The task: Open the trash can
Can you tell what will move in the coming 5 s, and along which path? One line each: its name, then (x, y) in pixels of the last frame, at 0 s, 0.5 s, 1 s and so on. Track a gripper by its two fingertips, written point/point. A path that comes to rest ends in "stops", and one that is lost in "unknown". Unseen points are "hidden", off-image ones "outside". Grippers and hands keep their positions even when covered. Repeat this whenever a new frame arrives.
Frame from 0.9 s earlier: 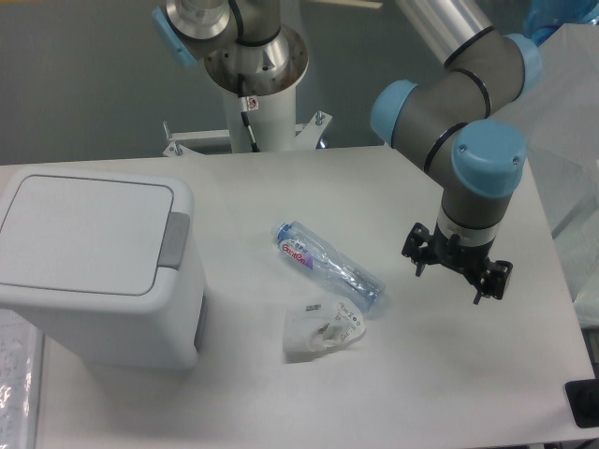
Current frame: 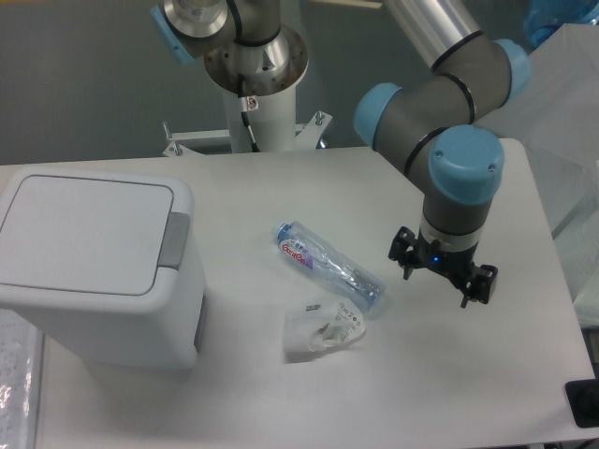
white trash can lid: (85, 234) (85, 234) (85, 234) (85, 234) (85, 234) (85, 234) (85, 234) (85, 234) (72, 225) (18, 189) (9, 194)
gripper: (467, 301)/(414, 275) (424, 316)/(363, 301) (360, 314)/(294, 297) (280, 281)/(209, 255) (257, 256)/(187, 231) (239, 268)/(172, 241) (241, 274)/(175, 247) (239, 277)/(174, 250) stops

